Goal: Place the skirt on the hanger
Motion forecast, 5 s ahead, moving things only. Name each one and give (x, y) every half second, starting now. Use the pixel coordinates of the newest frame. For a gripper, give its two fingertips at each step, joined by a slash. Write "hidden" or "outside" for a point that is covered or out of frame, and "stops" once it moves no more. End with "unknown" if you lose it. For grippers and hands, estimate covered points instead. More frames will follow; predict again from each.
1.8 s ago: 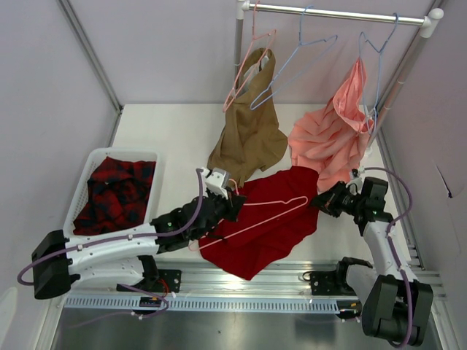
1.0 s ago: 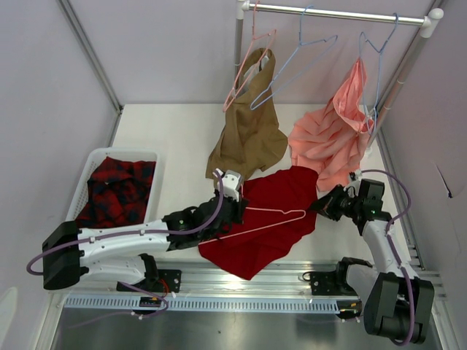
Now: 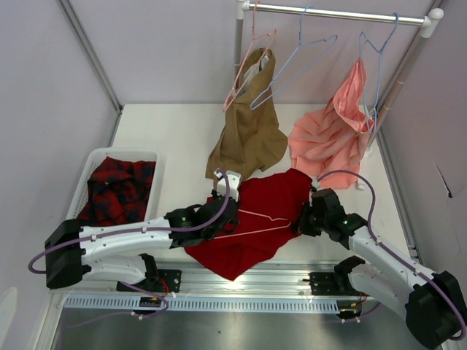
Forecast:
robot's right gripper: (292, 228)/(292, 228) (299, 222)/(299, 222) (301, 219)/(304, 221) (301, 218)/(305, 220) (296, 221)/(300, 223) (300, 220)/(302, 221) (300, 219)/(300, 219) (299, 220)/(301, 220) (299, 220)/(303, 222) (298, 220)/(303, 222) (297, 218)/(301, 219)

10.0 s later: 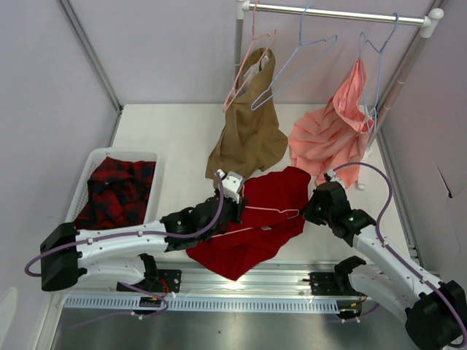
red skirt: (253, 222) (253, 222) (252, 222) (250, 220) (247, 212) (255, 191) (257, 200) (257, 203) stops
pink wire hanger: (241, 216) (243, 216) (247, 210) (253, 191) (258, 156) (263, 133) (263, 149) (263, 156) (262, 159) stops
robot's left gripper: (247, 199)/(247, 199) (250, 200)/(250, 200) (254, 192)/(254, 192) (264, 175)/(264, 175) (270, 134)/(270, 134) (275, 104)/(275, 104) (276, 129)/(276, 129) (277, 135)/(277, 135) stops
robot's right gripper: (301, 211)/(301, 211) (300, 209)/(300, 209) (296, 206)/(296, 206) (296, 190)/(296, 190) (302, 164)/(302, 164) (309, 139)/(309, 139) (307, 155)/(307, 155) (298, 162)/(305, 162) (291, 169)/(306, 167) (300, 172)/(317, 171) (310, 175)/(325, 173)

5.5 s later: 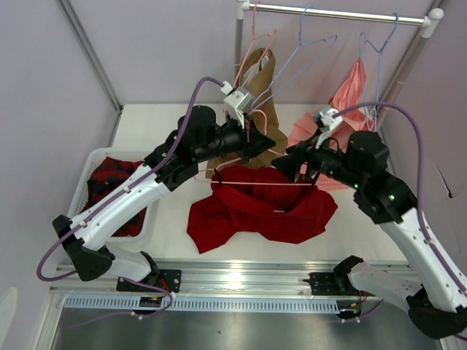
red skirt: (260, 206) (259, 208) (258, 209) (264, 210) (272, 210) (308, 191) (316, 167) (316, 140) (329, 130) (325, 128) (319, 129)
pink wire hanger: (262, 165) (262, 168) (263, 171) (280, 171) (302, 170) (333, 141) (339, 105) (351, 74) (371, 62) (358, 59) (352, 62)
salmon pink skirt: (333, 134) (333, 134) (333, 134) (333, 134) (333, 134) (335, 134) (339, 132) (343, 132) (349, 129) stops
robot's left gripper: (275, 142)/(275, 142) (274, 146)/(274, 146) (269, 148)/(269, 148) (268, 141)/(275, 147) (253, 134)/(266, 145) (230, 123)/(245, 135) (226, 128)/(240, 139) (222, 128)/(236, 140) (221, 129)/(236, 141) (222, 133)/(236, 145) (222, 133)/(236, 146)
robot's right gripper: (273, 160)/(287, 149) (256, 167)/(264, 154) (257, 160)/(257, 160) (263, 167)/(263, 167) (289, 160)/(289, 160) (336, 118)/(336, 118) (337, 89)/(337, 89) (353, 56)/(353, 56) (376, 45)/(376, 45) (361, 43)/(361, 43) (362, 45)/(362, 45)

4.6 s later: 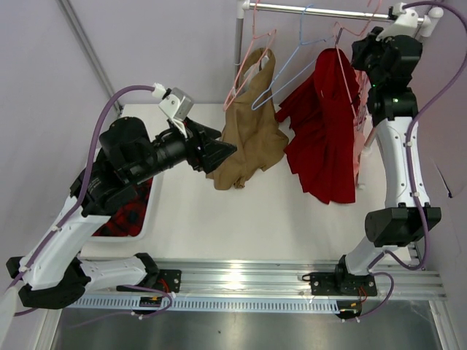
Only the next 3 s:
red skirt: (324, 128) (319, 130) (319, 136) stops
pink wire hanger: (355, 59) (353, 63) (357, 67) stops
robot's left gripper: (222, 133)/(236, 146) (222, 133)/(236, 146) (223, 136)/(237, 149) (222, 142)/(236, 155) (221, 143)/(235, 158) (225, 151)/(239, 164) (217, 170)/(233, 178)
robot's right gripper: (357, 43)/(357, 43) (364, 45)/(364, 45) (362, 49)/(362, 49) (361, 55)/(362, 56) (350, 57)/(369, 64) (351, 83)/(375, 96) (292, 191)/(314, 194)

